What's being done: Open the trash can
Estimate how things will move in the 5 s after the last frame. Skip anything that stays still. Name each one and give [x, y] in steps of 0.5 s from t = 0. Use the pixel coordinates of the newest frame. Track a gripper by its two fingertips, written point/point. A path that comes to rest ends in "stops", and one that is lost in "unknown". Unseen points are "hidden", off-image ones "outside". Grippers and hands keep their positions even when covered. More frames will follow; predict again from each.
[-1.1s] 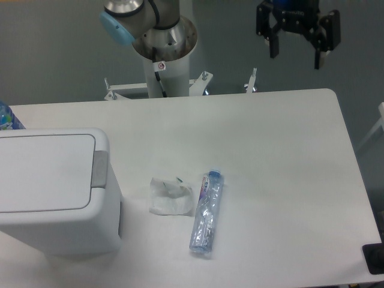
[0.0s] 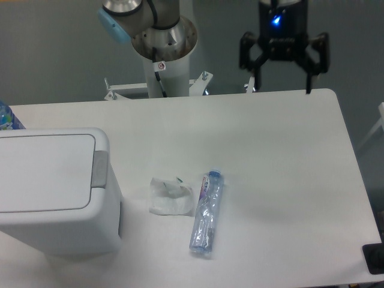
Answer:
white trash can lid: [44, 173] [44, 173] [44, 173] [44, 173] [44, 173] [44, 173] [44, 173] [44, 173] [30, 162] [1, 141] hidden
gripper: [298, 116]/[251, 111] [239, 163]/[191, 162] [183, 180]/[135, 179] [157, 186]/[110, 186] [148, 188]/[101, 187] [145, 190]/[99, 190] [144, 191]/[98, 190] [144, 191]/[98, 191] [144, 192]/[99, 192] [145, 192]/[99, 192] [217, 184]/[167, 188]

